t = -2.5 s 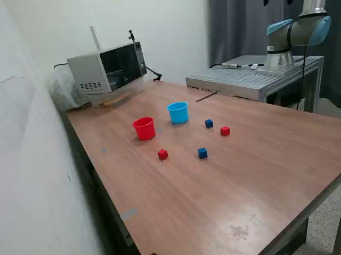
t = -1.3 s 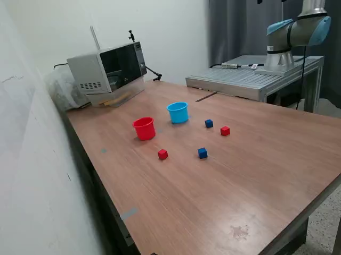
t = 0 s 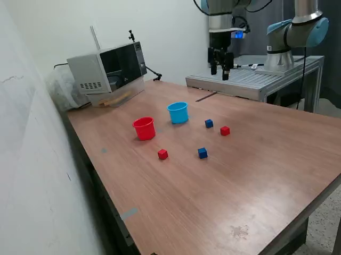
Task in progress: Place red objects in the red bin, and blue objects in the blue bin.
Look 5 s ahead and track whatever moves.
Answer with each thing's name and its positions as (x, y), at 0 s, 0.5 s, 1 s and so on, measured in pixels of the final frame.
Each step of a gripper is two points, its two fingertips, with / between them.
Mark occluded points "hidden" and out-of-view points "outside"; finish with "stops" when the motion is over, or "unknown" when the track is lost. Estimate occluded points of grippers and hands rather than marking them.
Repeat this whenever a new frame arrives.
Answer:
blue cube: (209, 124) (209, 124) (209, 124) (209, 124) (209, 124) (205, 115) hidden hidden hidden hidden hidden
gripper: (215, 74)/(226, 79) (212, 97)/(222, 104) (212, 110)/(221, 119) (206, 114)/(215, 122) (205, 116)/(213, 125) (208, 123)/(208, 123) (199, 94)/(199, 94) (180, 93)/(180, 93) (179, 98)/(179, 98) (179, 85)/(185, 91) (213, 50)/(230, 51)

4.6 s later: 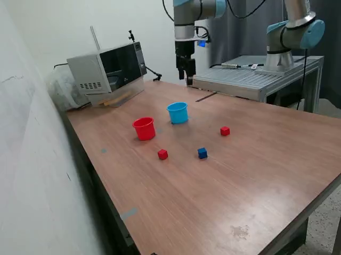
blue cube: (202, 153) (202, 153) (202, 153) (202, 153) (202, 153) (202, 151) (202, 139) (201, 127) (200, 117) hidden hidden
gripper: (182, 80)/(190, 85) (220, 43)/(239, 43) (226, 41)/(246, 39) (216, 91)/(233, 97) (204, 127)/(216, 138) (194, 139)/(203, 151) (198, 149)/(202, 154) (202, 150)/(202, 150) (200, 111)/(200, 111) (180, 94)/(180, 94) (179, 94)/(179, 94)

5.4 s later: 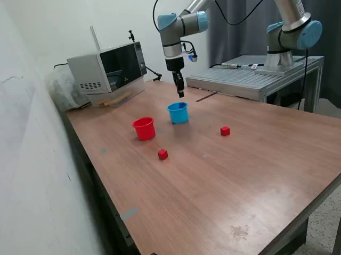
gripper: (181, 95)/(181, 95) (182, 83)/(188, 89) (210, 48)/(224, 49) (228, 36)/(245, 34) (234, 82)/(250, 87) (231, 113)/(247, 120) (214, 122)/(227, 130) (211, 123)/(225, 131) (216, 124)/(231, 132) (219, 125)/(235, 132) (226, 131)/(226, 131)

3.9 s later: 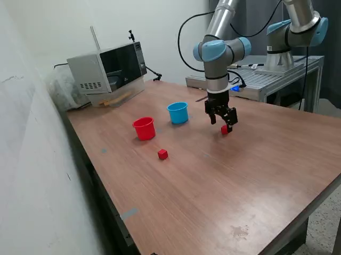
red cube: (225, 130) (224, 127) (223, 125) (217, 120) (192, 101) (167, 82) (154, 95) (144, 107) (143, 111) hidden hidden
gripper: (215, 124)/(230, 132) (219, 125)/(235, 132) (226, 131)/(226, 131) (222, 119)/(222, 119) (210, 83)/(210, 83) (167, 86)/(167, 86) (149, 103)/(149, 103) (144, 109)/(144, 109) (143, 111)/(143, 111) (141, 107)/(144, 111) (148, 84)/(157, 89)

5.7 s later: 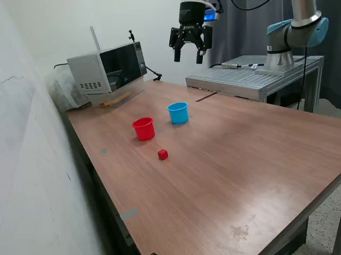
red cube: (163, 155) (163, 155) (163, 155) (163, 155) (163, 155) (163, 155) (163, 155) (163, 154) (161, 140) (156, 123) (144, 110)
gripper: (178, 62)/(198, 64) (175, 96)/(194, 99) (166, 128)/(182, 135) (162, 137)/(177, 145) (159, 143)/(173, 152) (154, 144)/(167, 152) (155, 148)/(168, 157) (159, 156)/(159, 156) (158, 151)/(158, 151) (154, 123)/(154, 123) (138, 110)/(138, 110)

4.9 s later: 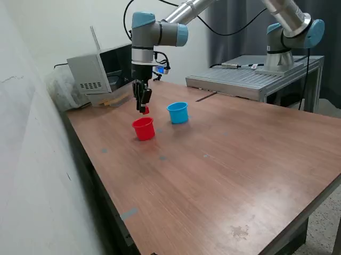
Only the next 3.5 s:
gripper: (141, 111)/(141, 111) (136, 111)/(136, 111) (140, 115)/(140, 115) (141, 103)/(149, 109) (173, 38)/(185, 38) (222, 3)/outside (246, 8)/(263, 7) (261, 9)/(280, 9)

